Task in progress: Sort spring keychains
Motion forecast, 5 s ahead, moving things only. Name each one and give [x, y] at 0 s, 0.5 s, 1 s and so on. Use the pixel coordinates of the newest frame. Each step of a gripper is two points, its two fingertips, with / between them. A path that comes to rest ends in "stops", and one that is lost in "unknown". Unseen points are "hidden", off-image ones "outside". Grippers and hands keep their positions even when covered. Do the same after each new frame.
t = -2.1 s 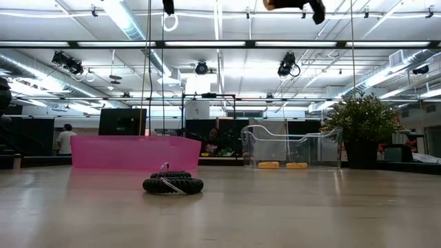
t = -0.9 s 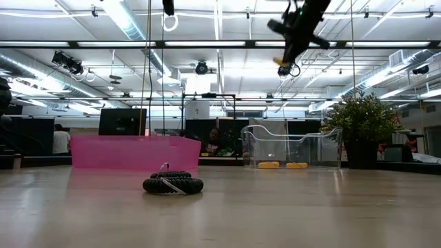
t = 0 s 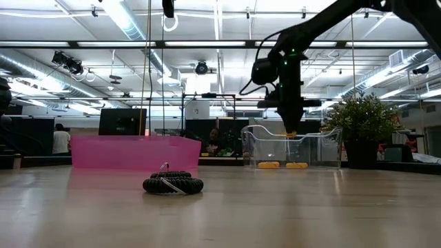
yellow spring keychain: [287, 134] [291, 151] [291, 156] [289, 156] [287, 157] [286, 158] [287, 158] [285, 158] [285, 162] stops
robot's right gripper: [290, 134]/[291, 134] [295, 150]/[296, 150] [294, 154]/[295, 154] [291, 154]/[292, 154] [289, 157]/[290, 157] [289, 157]/[291, 157] [290, 157]/[292, 157] [289, 157]/[290, 158] [284, 157]/[293, 157] [286, 131]/[291, 131] [293, 75]/[293, 75]

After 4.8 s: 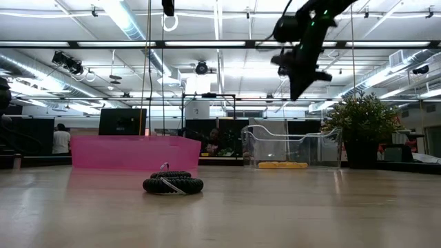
robot's left gripper: outside outside outside outside outside outside outside outside [158, 99]/[152, 94] [175, 124]/[169, 118] [172, 142]/[166, 133]
robot's right gripper: [293, 101]/[293, 101] [296, 27]/[296, 27] outside outside outside outside outside outside outside outside outside

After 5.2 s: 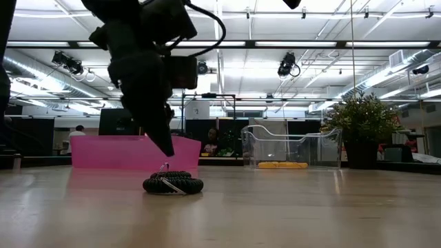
black spring keychain: [171, 176] [171, 176] [170, 176] [180, 159] [190, 135] [202, 81] hidden hidden [158, 1] [156, 26] [156, 48]
robot's left gripper: [172, 153]/[168, 146] [177, 168]/[176, 165] [176, 178]/[174, 180] [174, 178]/[174, 178] [199, 127]/[199, 127] [212, 74]/[212, 74] [195, 8]/[195, 7] outside outside [151, 22]/[152, 22] [149, 48]/[149, 47]

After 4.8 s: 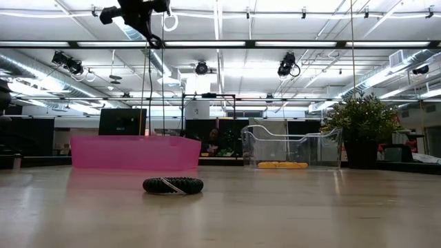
black spring keychain: [155, 41] [158, 58] [143, 76] [153, 99] [161, 116] hidden hidden hidden hidden hidden hidden
robot's left gripper: [149, 37]/[150, 37] [153, 55]/[153, 55] [139, 73]/[139, 73] [149, 96]/[150, 96] [158, 113]/[158, 113] [148, 146]/[148, 146] [137, 166]/[138, 166] [135, 161]/[147, 160] [147, 119]/[160, 115] [149, 63]/[157, 58] outside

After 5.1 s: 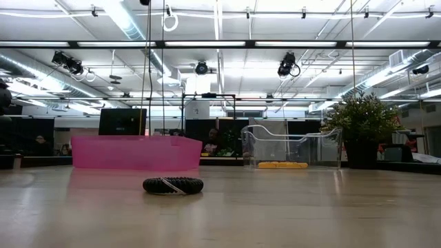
robot's left gripper: outside outside outside outside outside outside [194, 48]/[189, 33] [188, 112]/[182, 106] [188, 149]/[182, 149] [193, 161]/[189, 164] [185, 180]/[180, 186]
robot's right gripper: outside outside outside [286, 1]/[286, 1] [288, 4]/[288, 4] [290, 6]/[290, 6] stops

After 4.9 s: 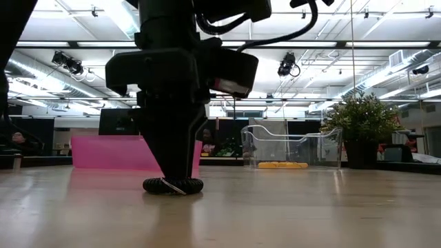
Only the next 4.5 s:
black spring keychain: [173, 185] [172, 186] [175, 137] [182, 45] [180, 14] [175, 4] [165, 8] [150, 41] [153, 87] hidden
robot's left gripper: [186, 180]/[180, 186] [180, 183]/[180, 184] [159, 148]/[158, 148] [180, 49]/[180, 49] outside outside outside [141, 40]/[142, 40] [144, 78]/[144, 78] [140, 127]/[140, 127]
robot's right gripper: [291, 6]/[291, 7] [291, 6]/[291, 7] [291, 6]/[291, 7] [291, 6]/[291, 7] outside [283, 2]/[283, 3] stops

